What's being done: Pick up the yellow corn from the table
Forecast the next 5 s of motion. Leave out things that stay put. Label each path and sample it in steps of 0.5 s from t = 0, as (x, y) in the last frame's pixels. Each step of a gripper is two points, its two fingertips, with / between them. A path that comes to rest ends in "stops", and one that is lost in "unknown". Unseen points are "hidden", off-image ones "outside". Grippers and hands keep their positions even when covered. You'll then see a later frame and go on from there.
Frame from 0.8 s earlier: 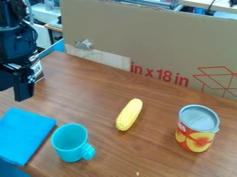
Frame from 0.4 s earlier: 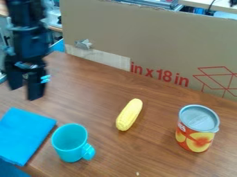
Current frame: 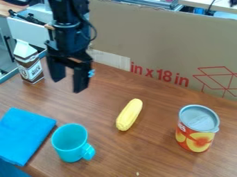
yellow corn: (129, 115) (129, 115) (129, 115) (128, 115) (126, 113) (84, 81) hidden hidden hidden hidden hidden
black robot gripper: (58, 79)/(80, 91) (91, 88)/(113, 98) (112, 99)/(133, 108) (115, 111)/(134, 120) (114, 118)/(133, 127) (70, 87)/(92, 97) outside outside outside outside outside

